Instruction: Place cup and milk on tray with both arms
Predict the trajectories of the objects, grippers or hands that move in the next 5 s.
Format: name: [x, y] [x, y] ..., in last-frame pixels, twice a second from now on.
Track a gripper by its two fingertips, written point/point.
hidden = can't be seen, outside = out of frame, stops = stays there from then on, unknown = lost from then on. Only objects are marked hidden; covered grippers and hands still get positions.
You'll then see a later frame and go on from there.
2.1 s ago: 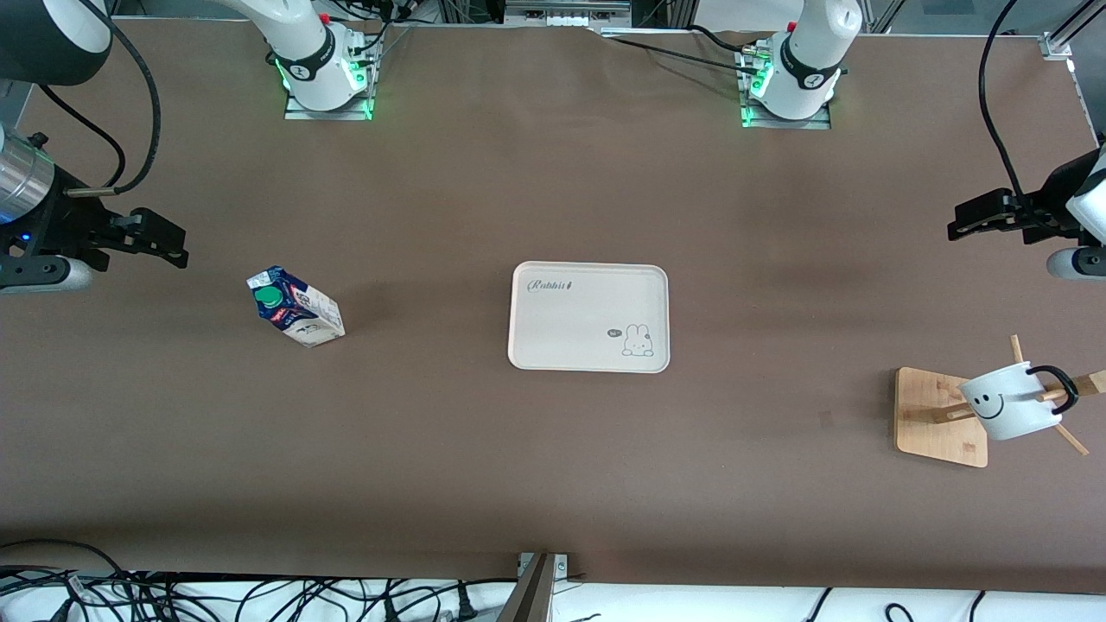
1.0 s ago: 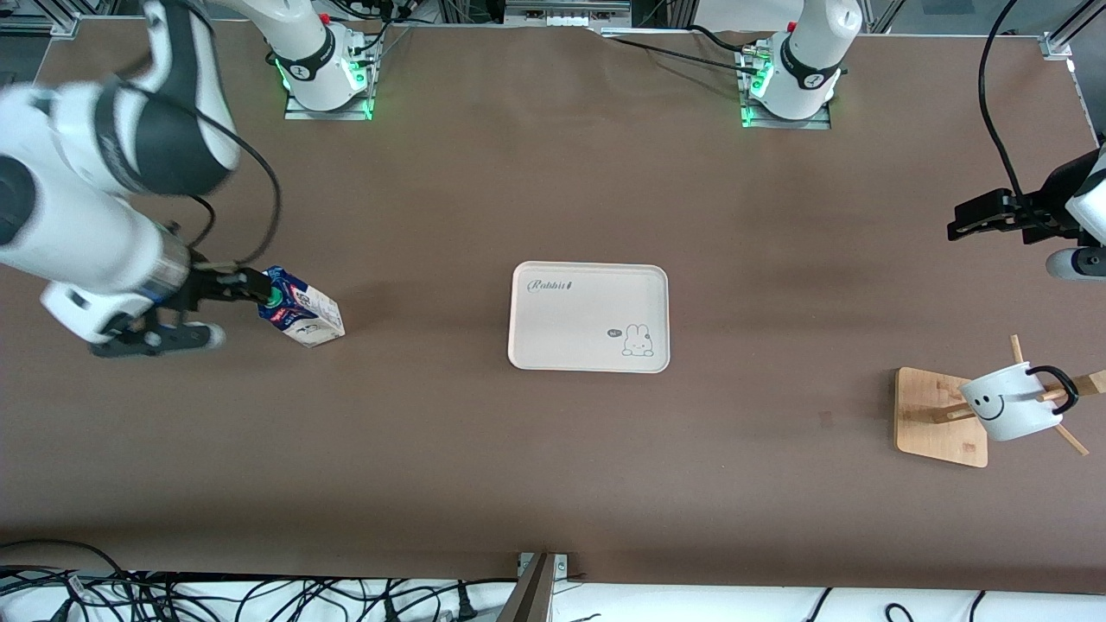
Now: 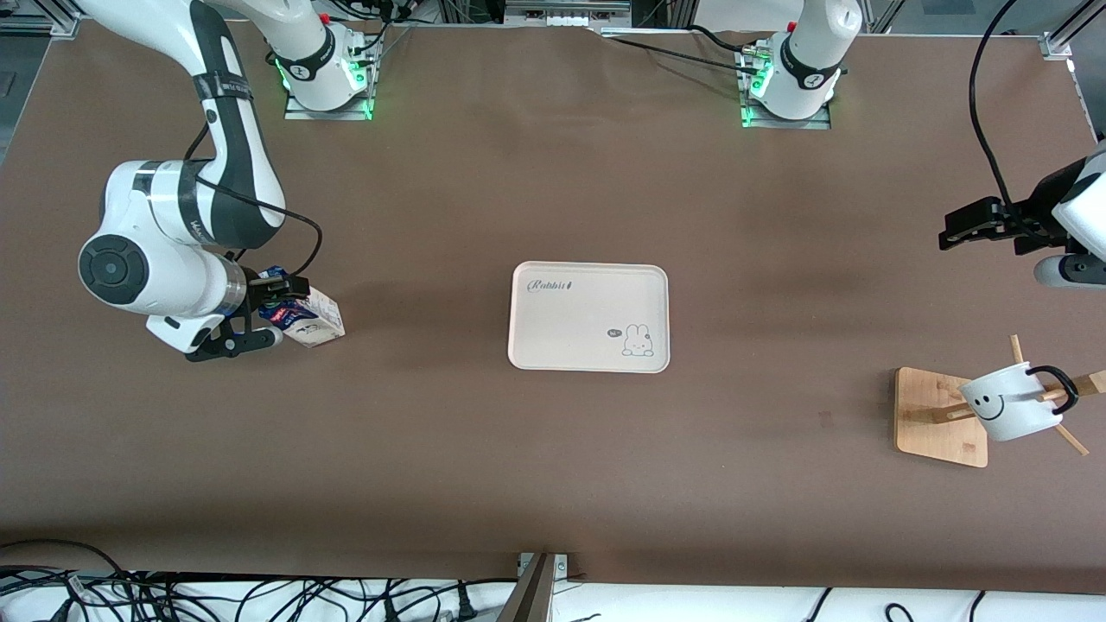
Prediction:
blue and white milk carton: [297, 306] [299, 309] [354, 308] [524, 301] [535, 305] stops
robot's left gripper: [942, 243]/[1011, 248] [952, 255]/[1022, 260] [947, 257]/[1021, 262] [941, 256]/[1015, 260] [928, 262]/[1000, 265] [898, 285]/[965, 290] [882, 376]/[948, 380] [886, 399]/[943, 398] [906, 362]/[963, 360] [952, 354]/[1005, 346] [929, 348]/[981, 340]
robot's right gripper: [248, 304]/[298, 294] [263, 290]/[290, 285] [319, 280]/[343, 278] [507, 270]/[531, 271] [524, 282]/[548, 284] [522, 284]/[554, 287] [488, 298]/[541, 305] [374, 281]/[435, 292] [252, 257]/[315, 265] [191, 245]/[257, 250] [145, 239]/[213, 241]

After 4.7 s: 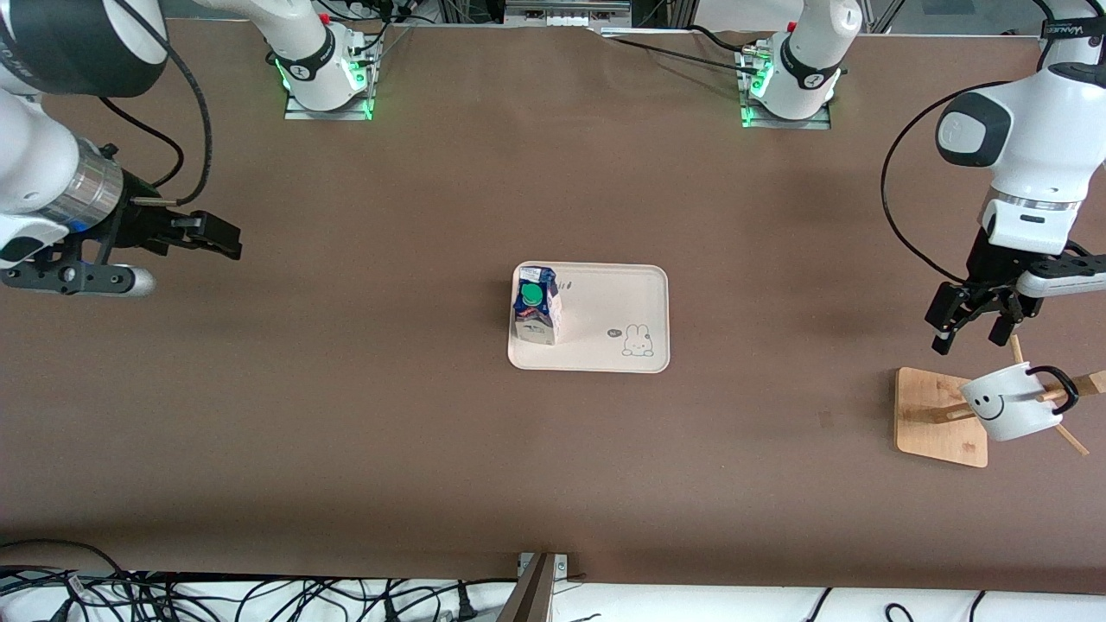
white smiley mug: [1014, 401] [1014, 401] [1014, 401] [1014, 401] [1014, 401] [1014, 401] [1015, 402] [1019, 407] [1025, 414] [1034, 420] [1042, 425]
robot's left gripper: [940, 352]/[993, 344] [922, 345]/[970, 336] [916, 358]/[961, 346] [926, 367]/[971, 354] [925, 374]/[970, 361] [931, 392]/[977, 379] [939, 406]/[985, 392] [963, 415]/[1014, 402] [965, 417]/[1015, 404] [981, 420]/[999, 415] [987, 418]/[992, 417]
robot's right gripper: [167, 247]/[233, 251] [142, 226]/[208, 227] [145, 197]/[212, 197] [134, 203]/[203, 203] [125, 202]/[196, 203] [113, 206]/[185, 207] [105, 212]/[177, 215] [102, 212]/[173, 216] [101, 212]/[173, 216] [99, 212]/[170, 216] [90, 212]/[160, 217]

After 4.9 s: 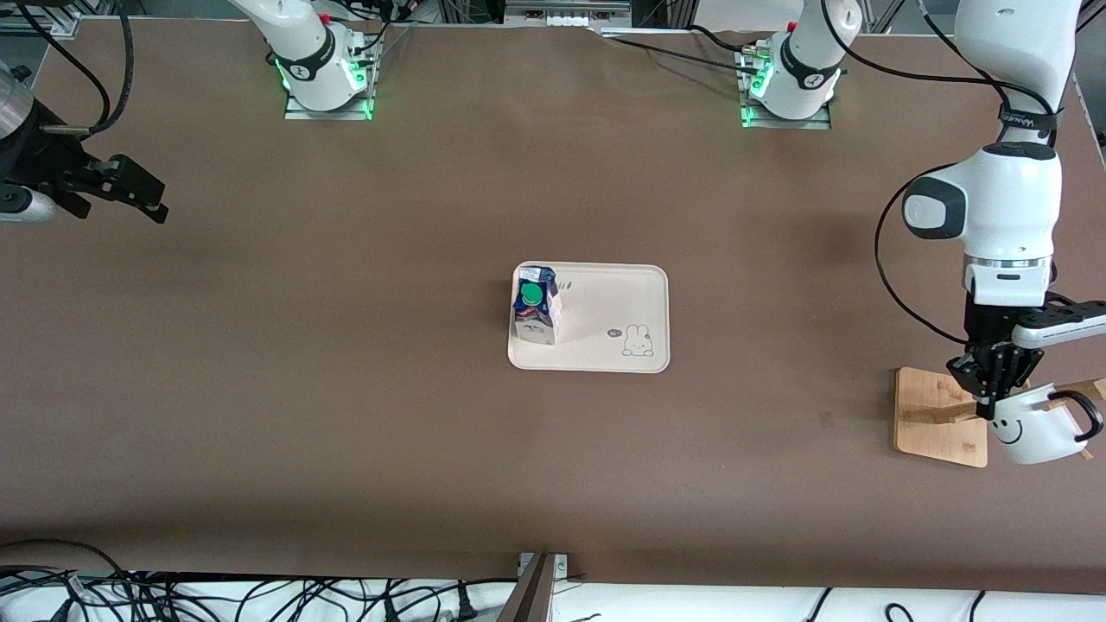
white smiley mug: [1044, 425] [1031, 425] [1018, 422] [1009, 420] [992, 421] [924, 409] [889, 391] [873, 372] [857, 353] [798, 330] [724, 307]
robot's left gripper: [987, 418]/[992, 417] [980, 417]/[984, 415] [968, 410]/[972, 409] [961, 406]/[965, 405] [944, 406]/[948, 405] [886, 390]/[891, 389] [838, 362]/[843, 362] [853, 336]/[858, 337] [845, 317]/[850, 319] [789, 290]/[794, 291] [715, 270]/[720, 271]

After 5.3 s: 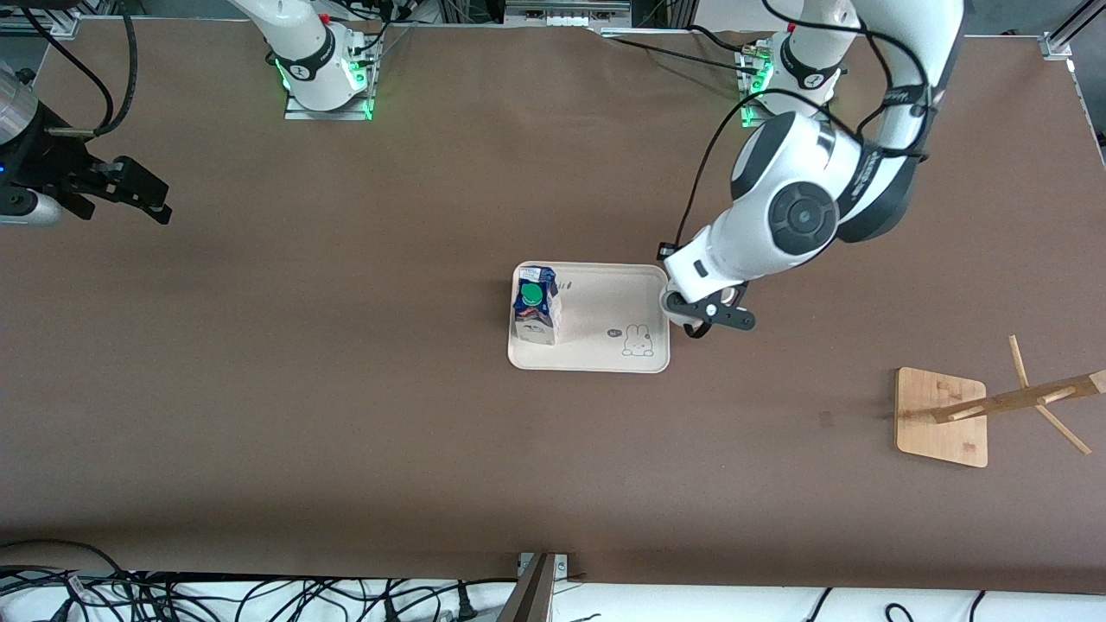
white smiley mug: [688, 306] [660, 316] hidden hidden hidden hidden hidden [648, 316] stops
robot's left gripper: [678, 270]/[683, 271] [647, 290]/[651, 291] [631, 289]/[635, 290] [632, 290]/[636, 291] [631, 291]/[635, 292] [625, 292]/[629, 293] [608, 292]/[639, 303] [618, 286]/[666, 301] [738, 285]/[795, 293] [875, 284]/[939, 281] [943, 292]/[1007, 282]

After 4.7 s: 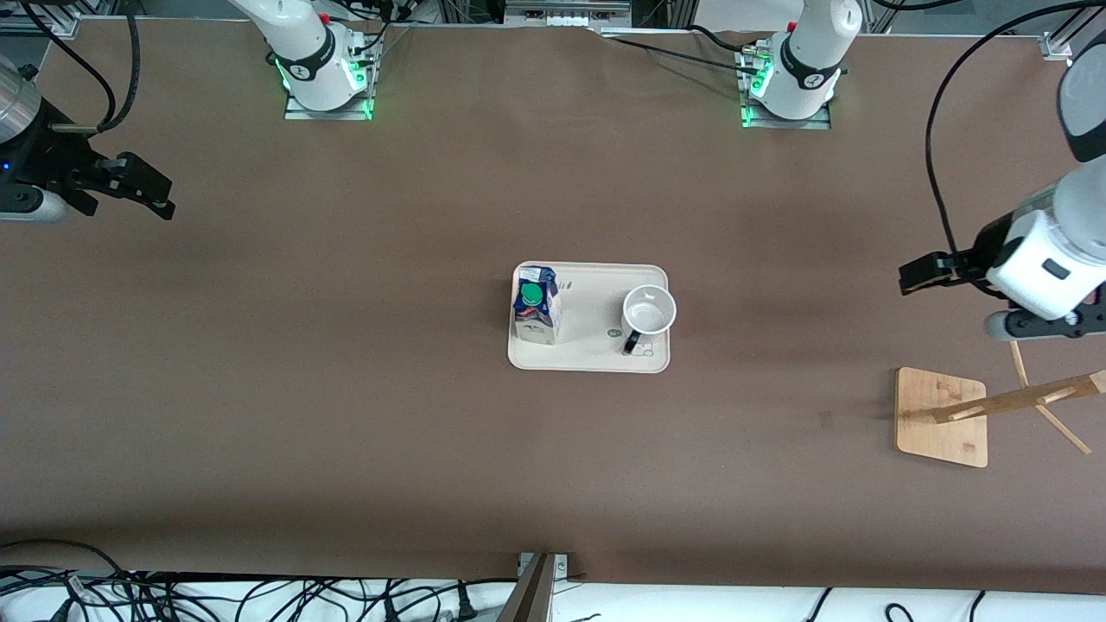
robot's left gripper: [905, 287]/[973, 281] [938, 290]/[1000, 282] [930, 279]/[994, 273] [943, 263]/[1009, 255] [942, 258]/[1006, 250] [935, 256]/[1004, 250] [964, 255]/[1024, 244] [981, 231]/[1045, 222] [983, 230]/[1051, 221] [965, 227]/[1038, 221] [970, 223]/[1045, 221]

